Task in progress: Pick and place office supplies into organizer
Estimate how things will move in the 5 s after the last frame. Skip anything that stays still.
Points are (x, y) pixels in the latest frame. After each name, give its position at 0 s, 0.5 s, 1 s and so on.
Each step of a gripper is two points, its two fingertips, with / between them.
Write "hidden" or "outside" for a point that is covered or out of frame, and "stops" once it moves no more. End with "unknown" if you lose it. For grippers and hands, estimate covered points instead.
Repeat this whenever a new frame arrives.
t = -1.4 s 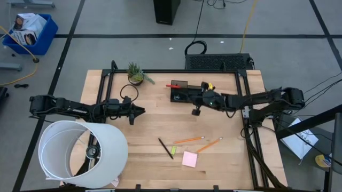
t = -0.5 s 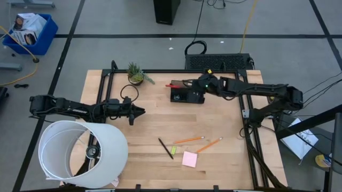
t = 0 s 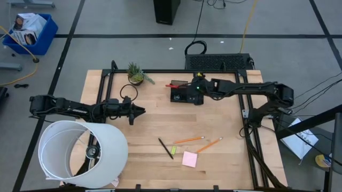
robot's right gripper: (190, 87)/(190, 85) (186, 85)/(186, 84) (182, 83)/(181, 81) (187, 83)/(186, 79) (193, 113)/(193, 109) (200, 133)/(200, 129) (205, 136)/(204, 132) (201, 140)/(201, 134) (200, 141)/(201, 136) (202, 138)/(203, 134) (202, 137)/(202, 136)

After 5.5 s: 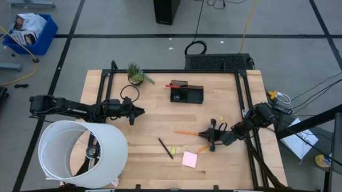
orange pencil: (189, 133) (189, 122) (186, 103) (187, 88) (190, 83) (189, 82) (187, 83) (185, 85) (182, 86) stops
robot's right gripper: (198, 134)/(198, 134) (195, 124)/(195, 123) (194, 106)/(194, 106) (196, 90)/(197, 90) (198, 85)/(198, 84) (195, 82)/(195, 82) (196, 83)/(196, 82) (197, 85)/(197, 85) (193, 84)/(193, 83) (192, 86)/(193, 81) (193, 91)/(193, 88)

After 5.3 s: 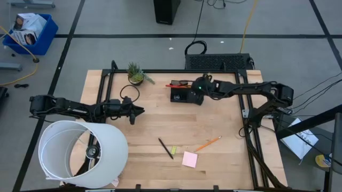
robot's right gripper: (194, 88)/(194, 87) (187, 84)/(187, 84) (194, 84)/(194, 84) (198, 124)/(198, 123) (207, 138)/(205, 132) (207, 139)/(205, 135) (204, 139)/(203, 135) (212, 143)/(212, 140) (215, 143)/(214, 140) (213, 141)/(213, 141) (208, 137)/(208, 137)

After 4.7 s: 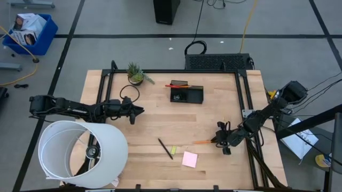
orange pencil: (207, 142) (204, 138) (204, 139) (204, 137) (206, 130) (207, 125) (207, 122) stops
robot's right gripper: (212, 140)/(212, 139) (207, 136)/(207, 136) (208, 142)/(208, 142) (204, 146)/(203, 141) (204, 143)/(203, 140) (205, 129)/(205, 128) (206, 126)/(207, 123) (206, 124)/(206, 121) (206, 127)/(207, 124) (209, 126)/(210, 121) (211, 124)/(212, 119)

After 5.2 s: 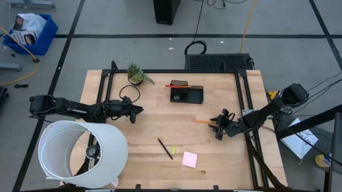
orange pencil: (207, 122) (207, 122) (206, 122) (204, 123) (199, 132) (195, 139) (194, 142) (193, 142) (193, 142) (193, 140) (193, 138)
robot's right gripper: (212, 123)/(213, 119) (213, 123)/(214, 122) (210, 123)/(210, 123) (206, 122)/(206, 121) (204, 123)/(204, 123) (202, 142)/(202, 138) (201, 151)/(201, 145) (203, 147)/(204, 142) (203, 144)/(204, 140) (203, 142)/(203, 141) (199, 139)/(199, 139)

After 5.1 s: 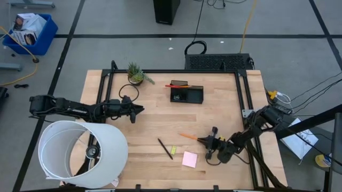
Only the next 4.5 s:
orange pencil: (193, 138) (192, 134) (193, 126) (192, 113) (192, 97) (195, 88) (193, 83) (190, 82) (186, 84) (184, 85)
robot's right gripper: (199, 138)/(199, 138) (197, 135)/(197, 134) (195, 126)/(195, 126) (194, 115)/(195, 114) (198, 100)/(199, 99) (199, 89)/(199, 88) (197, 84)/(197, 83) (193, 81)/(193, 80) (193, 84)/(193, 83) (189, 84)/(189, 83)

